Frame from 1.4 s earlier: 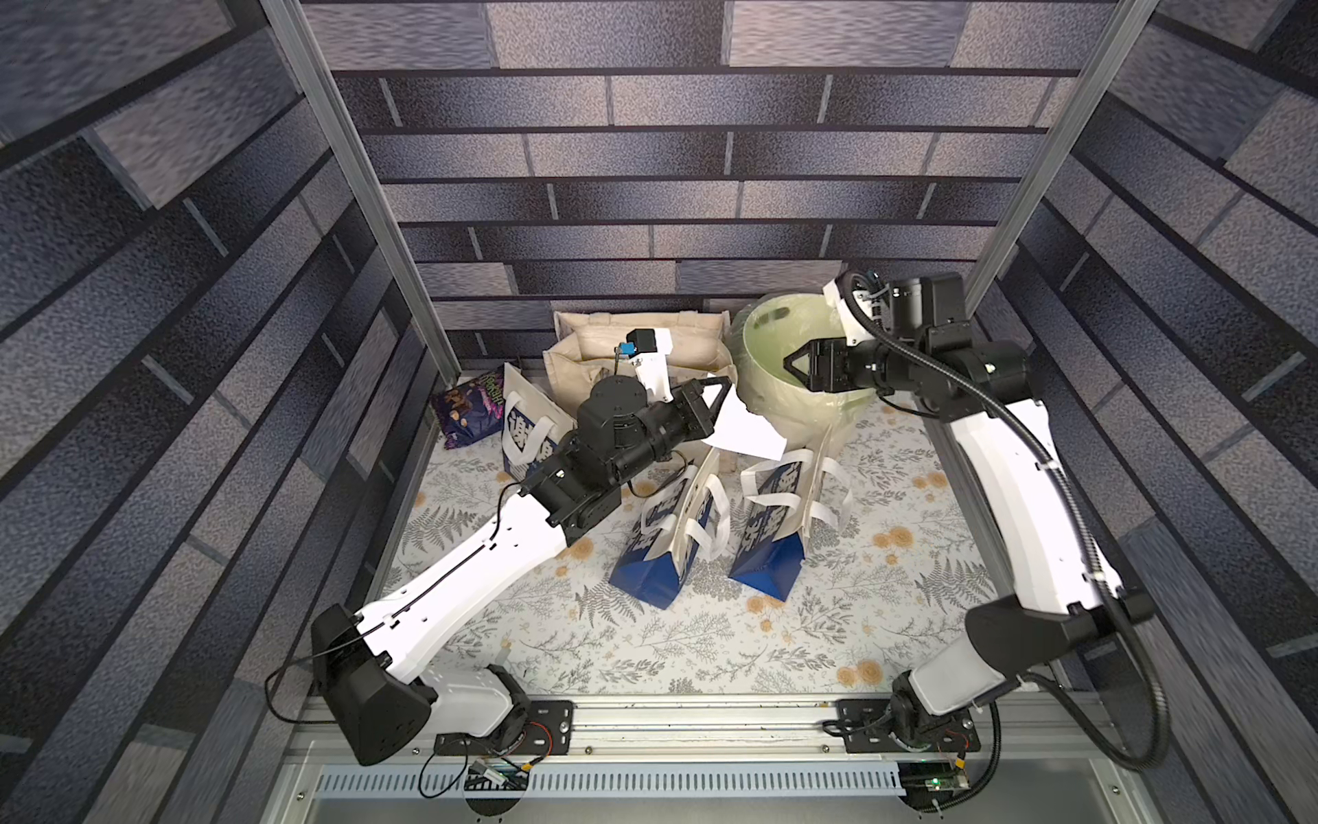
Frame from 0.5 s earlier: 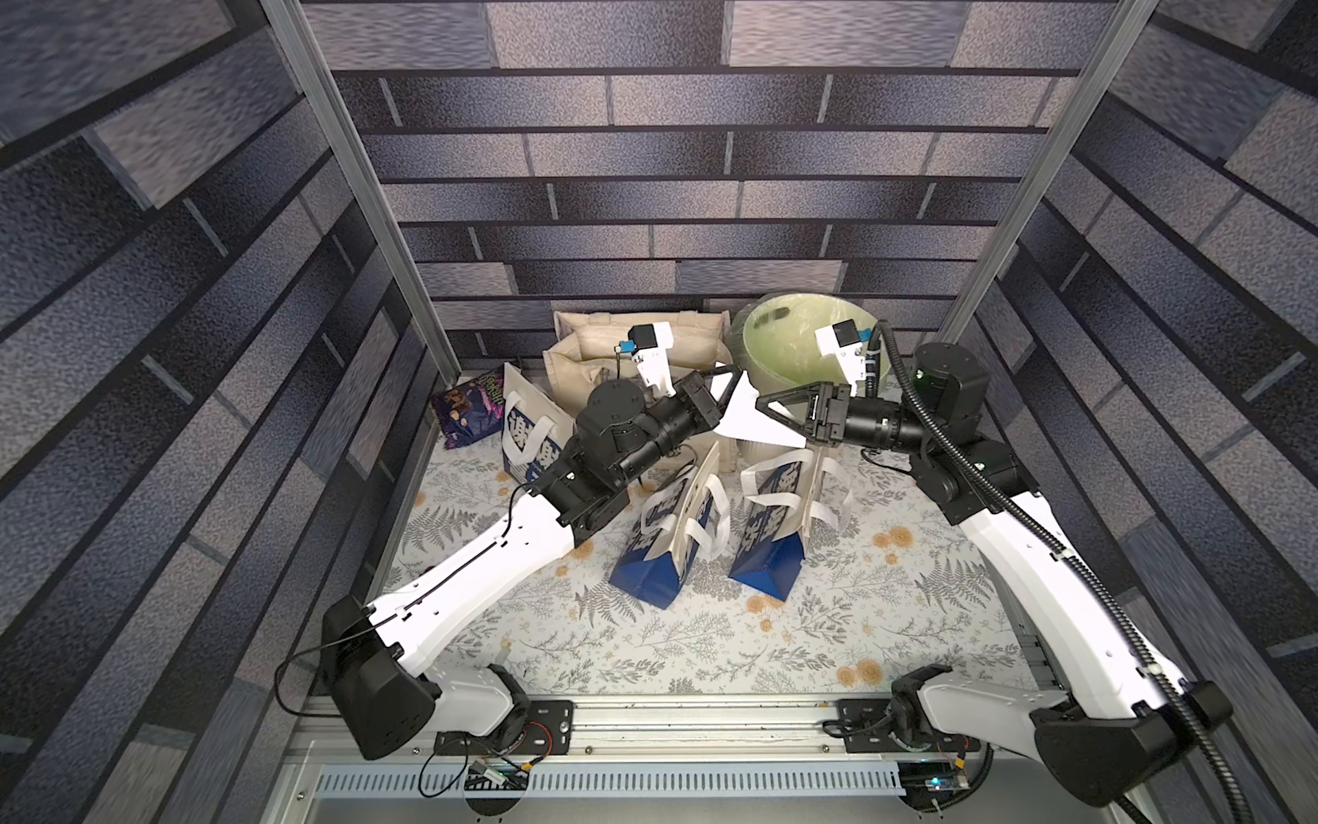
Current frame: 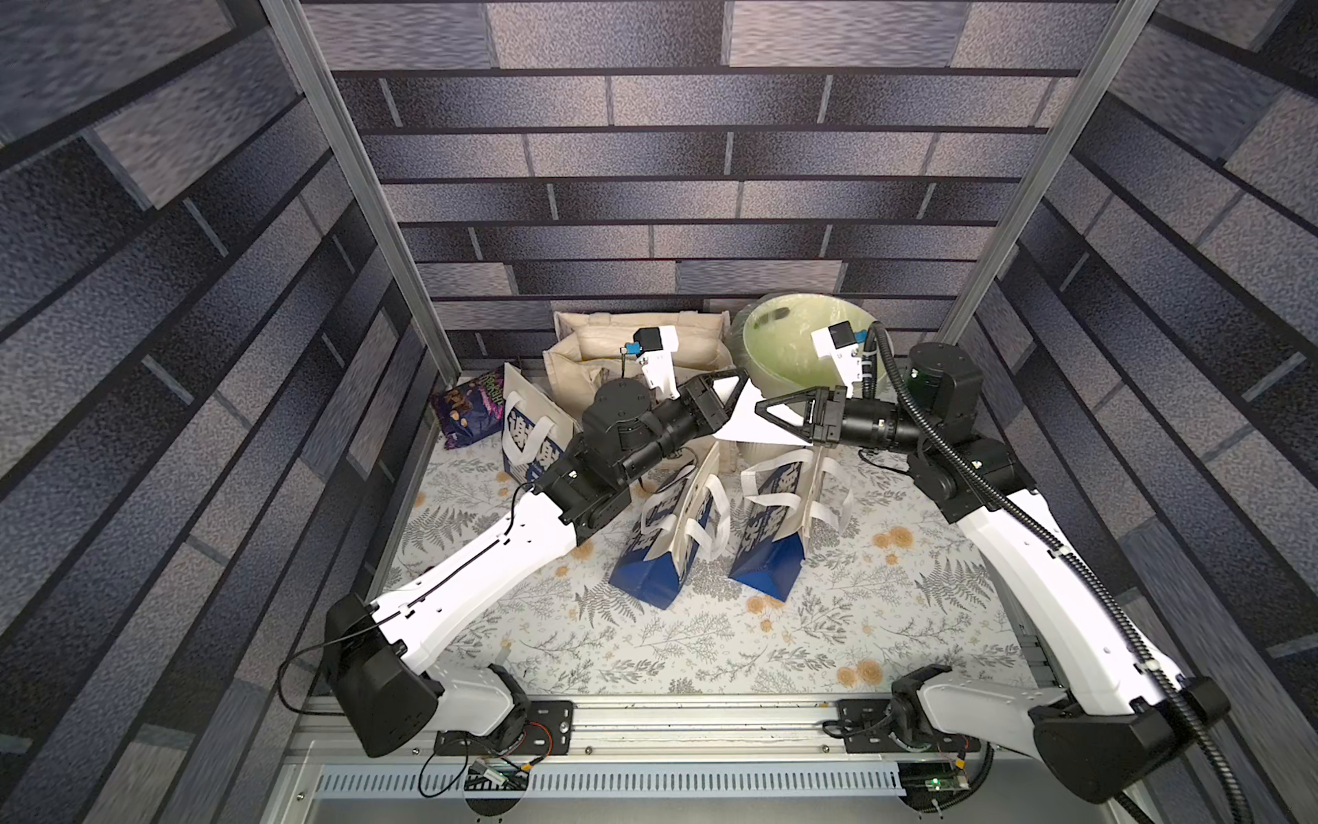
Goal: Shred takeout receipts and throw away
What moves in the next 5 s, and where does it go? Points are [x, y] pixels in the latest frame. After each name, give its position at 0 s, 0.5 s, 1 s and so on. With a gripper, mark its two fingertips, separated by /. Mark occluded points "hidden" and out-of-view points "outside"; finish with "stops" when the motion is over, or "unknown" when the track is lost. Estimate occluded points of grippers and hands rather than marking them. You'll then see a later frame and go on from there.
white paper receipt: [754, 416] [752, 425] [751, 434] [750, 443] [753, 441] [761, 421] [731, 395] [680, 372] [666, 368] [668, 365] [676, 363]
robot's left gripper: [734, 376]/[744, 371] [721, 388]/[747, 389] [749, 409]/[758, 412] [748, 408]/[749, 408] [736, 404]/[737, 404] [708, 396]/[709, 396] [696, 370]/[697, 370] [687, 350]/[688, 349] [651, 335]/[651, 335] [680, 341]/[680, 341] [688, 343]/[689, 343]
robot's right gripper: [755, 409]/[755, 409] [762, 433]/[762, 433] [753, 439]/[753, 439] [754, 433]/[754, 433] [764, 428]/[764, 428] [772, 411]/[772, 411] [802, 350]/[802, 350] [796, 334]/[805, 334] [784, 347]/[804, 347] [686, 398]/[697, 397] [675, 375]/[679, 376]

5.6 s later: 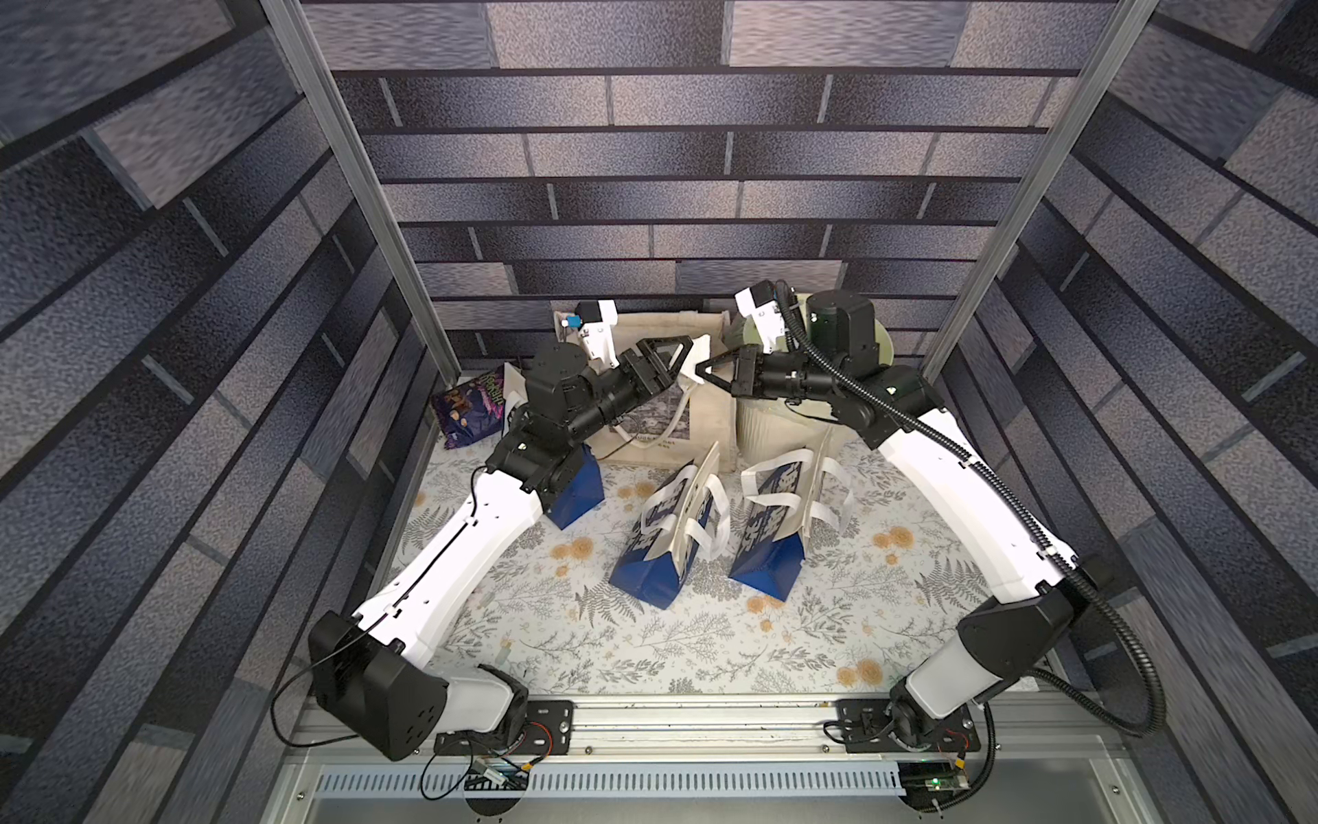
white paper receipt: hidden hidden [562, 434] [558, 429] [555, 426] [554, 424] [547, 432] [547, 457] [554, 468] stops
blue and white takeout bag: [550, 457] [550, 457] [550, 457] [550, 457] [550, 457] [550, 457] [547, 465] [534, 477] [554, 485] stops
robot's left gripper: [669, 355]/[688, 341] [606, 382]/[633, 368] [550, 401]/[574, 383] [525, 418]/[550, 398] [507, 398]/[530, 378] [521, 386]/[535, 375] [518, 389]/[519, 389] [509, 404]/[511, 404] [513, 415]/[514, 414] stops
robot's right gripper: [700, 367]/[700, 367] [786, 361]/[795, 360] [793, 354]/[816, 351] [726, 395]/[747, 387] [728, 418]/[750, 410] [736, 426]/[758, 418] [739, 417]/[760, 408] [656, 432]/[672, 416] [571, 505]/[578, 472] [583, 517]/[588, 488] [576, 501]/[582, 475]

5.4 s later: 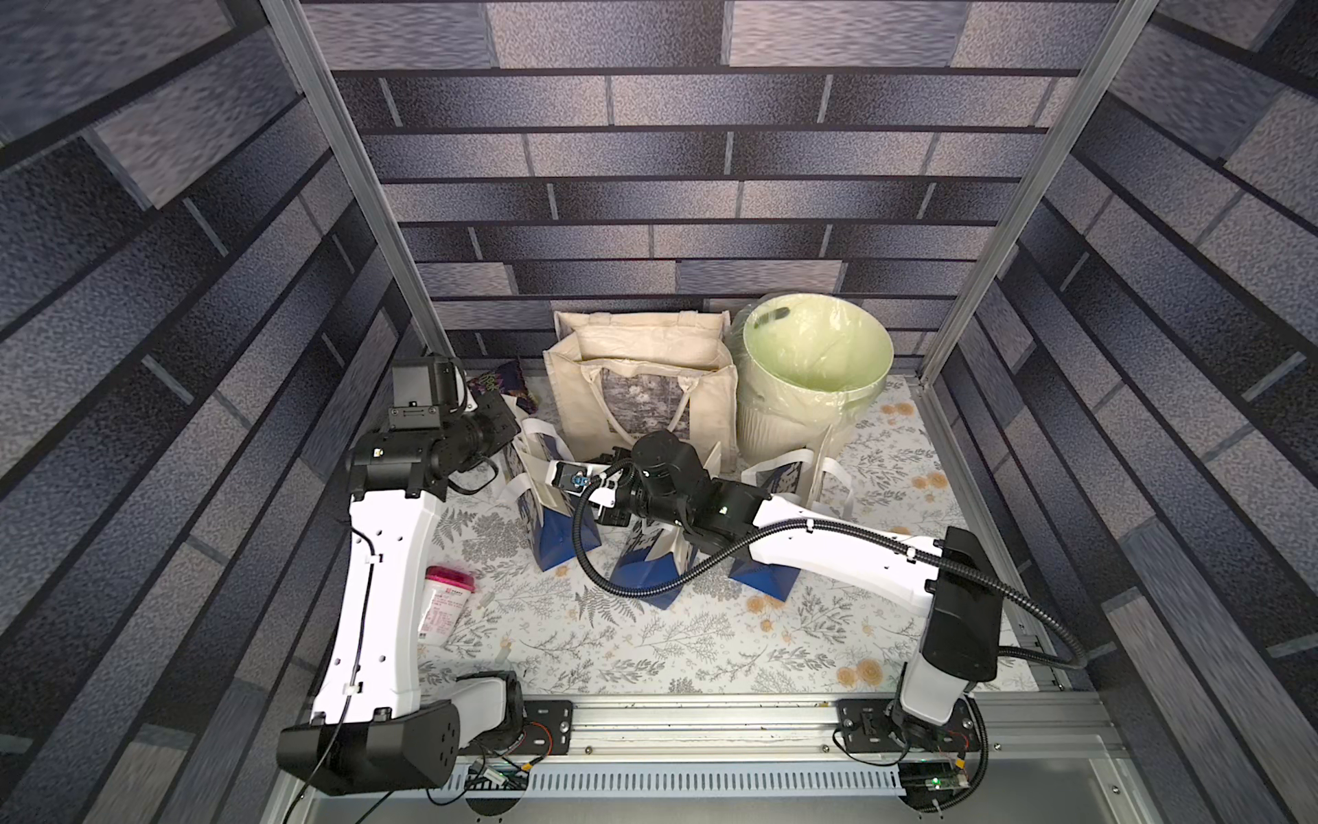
white paper receipt: [546, 480] [551, 481] [558, 483] [567, 481] [566, 476] [563, 473] [560, 478] [548, 492] [538, 508] [540, 519] [554, 525]
blue and white takeout bag: [548, 496] [558, 514] [568, 529] [579, 535] [588, 536] [590, 534] [580, 524] [560, 509] [552, 497] [565, 491] [570, 488]
blue and white takeout bag: [659, 538] [661, 539] [664, 540] [672, 541] [682, 542] stops
robot's left gripper: [511, 422]/[512, 421] [514, 428]/[515, 427] [523, 447]/[524, 446] [530, 449]/[531, 448] [534, 450]/[535, 449] [534, 450]/[535, 449] [532, 446]/[533, 446] [521, 439]/[522, 438] [526, 434]/[528, 434] [535, 440]/[536, 440] [536, 440]/[537, 440]
robot's right gripper: [565, 482]/[568, 469] [553, 463]/[553, 463] [565, 451]/[565, 451] [576, 457]/[576, 457] [568, 455]/[568, 455] [560, 463]/[560, 463] [563, 460]/[563, 460] [565, 491]/[574, 472] [555, 508]/[566, 468] [552, 512]/[564, 485] [545, 514]/[551, 499]

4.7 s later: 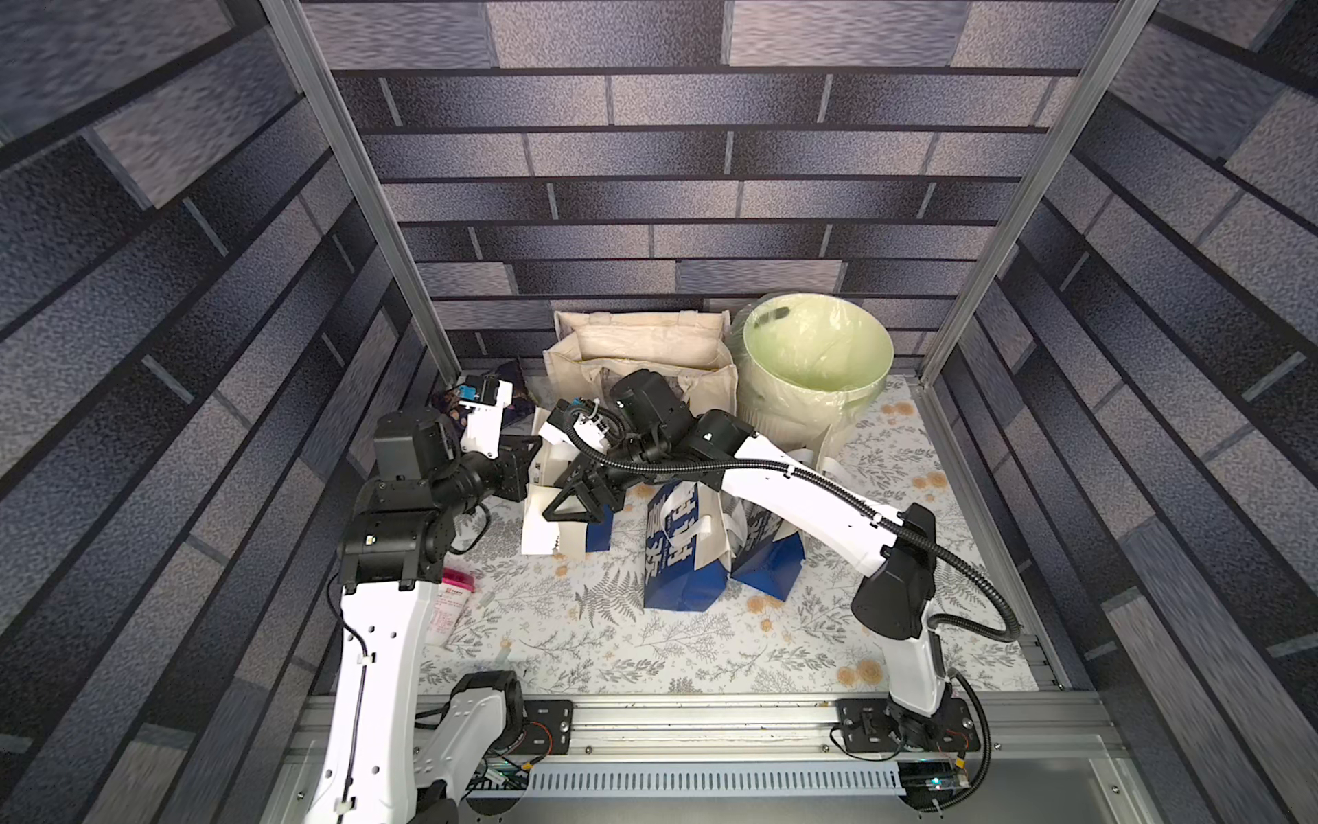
white paper receipt: [542, 521] [562, 527] [566, 519] [562, 521] [562, 521] [563, 517] [566, 517] [571, 511] [605, 509] [637, 479] [646, 461]
blue and white takeout bag: [570, 490] [570, 486] [566, 484] [558, 490] [556, 494] [557, 501] [564, 513] [562, 516] stops
robot's left gripper: [538, 441]/[539, 441] [536, 440]/[538, 440] [540, 440]/[542, 440] [532, 442]/[534, 442] [530, 444]/[532, 444] [533, 448]/[535, 448] [533, 450]/[535, 450] [530, 448]/[537, 449] [514, 435]/[548, 436] [580, 391]/[611, 404] [617, 419]/[632, 424]
robot's right gripper: [547, 514]/[558, 488] [545, 510]/[548, 502] [543, 508]/[549, 497] [555, 522]/[563, 508] [563, 523]/[570, 514] [559, 505]/[559, 505] [552, 509]/[552, 509] [568, 511]/[568, 511] [604, 503]/[604, 503] [635, 475]/[635, 475] [648, 449]/[648, 449]

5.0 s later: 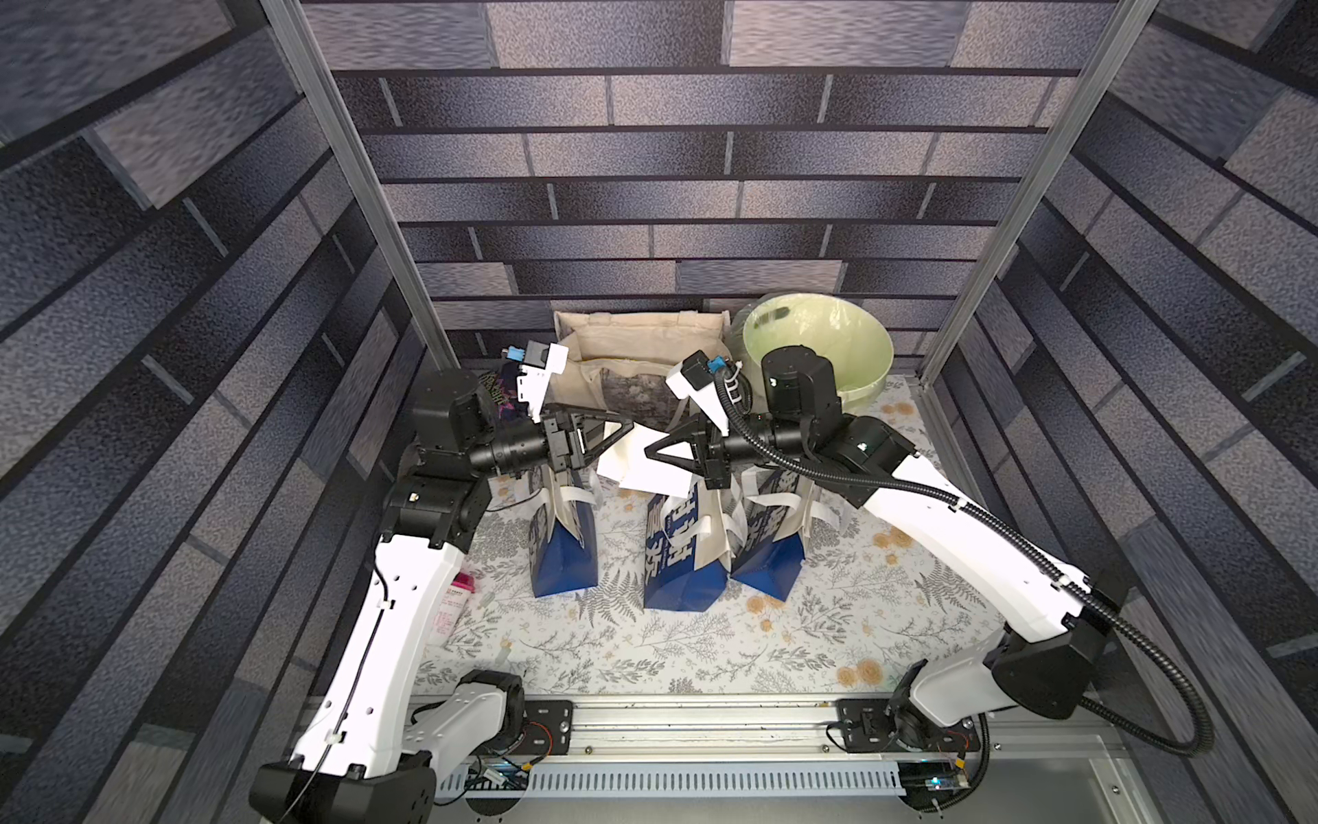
white paper receipt: [647, 461] [634, 459] [634, 455] [641, 453] [647, 442] [644, 441] [632, 445] [665, 424] [675, 415] [673, 412] [673, 387]
robot's left gripper: [616, 417]/[632, 423] [626, 419]/[632, 422] [623, 420]/[627, 422] [628, 416]/[628, 415] [633, 421]/[634, 421] [628, 423]/[629, 422] [636, 418]/[636, 417] [672, 389]/[672, 389] [680, 380]/[681, 379] [678, 377]/[679, 377] [672, 350]/[673, 350]
robot's right gripper: [648, 450]/[648, 450] [639, 446]/[639, 446] [639, 441]/[639, 441] [643, 432]/[643, 432] [663, 422]/[663, 422] [672, 409]/[672, 409] [700, 377]/[700, 377] [764, 337]/[764, 337] [817, 320]/[824, 320] [812, 327]/[837, 327] [730, 371]/[745, 371]

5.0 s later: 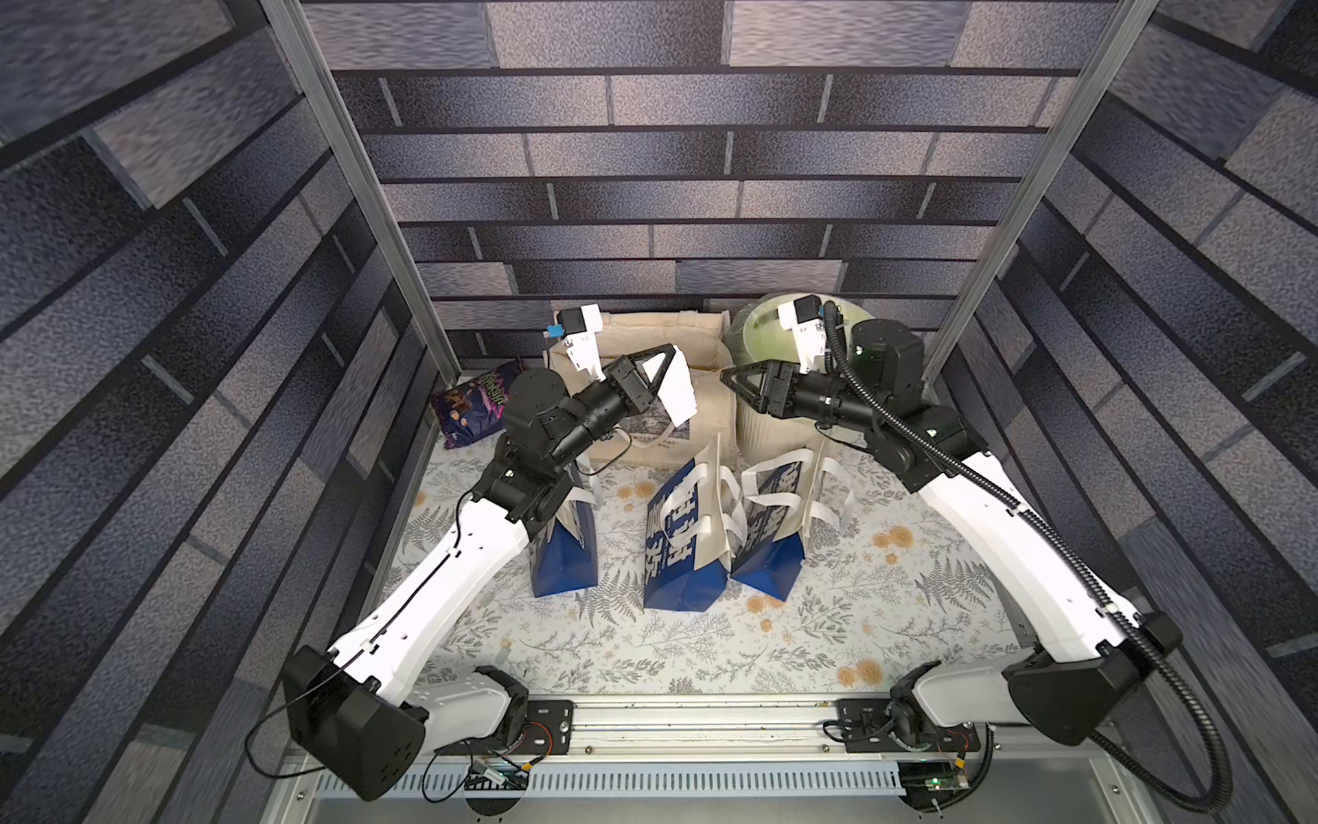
white paper receipt: [673, 385] [673, 389] [673, 387] [675, 396] [675, 428] [678, 436] [682, 428] [675, 424] [661, 412] stops
robot's left gripper: [671, 349]/[672, 349] [671, 354]/[671, 353] [669, 352]/[670, 352] [655, 362]/[667, 353] [649, 392]/[669, 390] [674, 411]/[675, 411] [684, 406]/[684, 405] [676, 409]/[677, 409] [670, 397]/[670, 397] [664, 391]/[664, 391] [666, 386]/[666, 386]
robot's right gripper: [724, 374]/[738, 375] [680, 371]/[685, 378] [671, 382]/[674, 386] [673, 395]/[673, 395] [680, 429]/[680, 429] [674, 434]/[674, 434] [682, 421]/[682, 421] [686, 423]/[686, 423] [749, 339]/[749, 339] [780, 340]/[796, 338] [789, 349]/[811, 344]

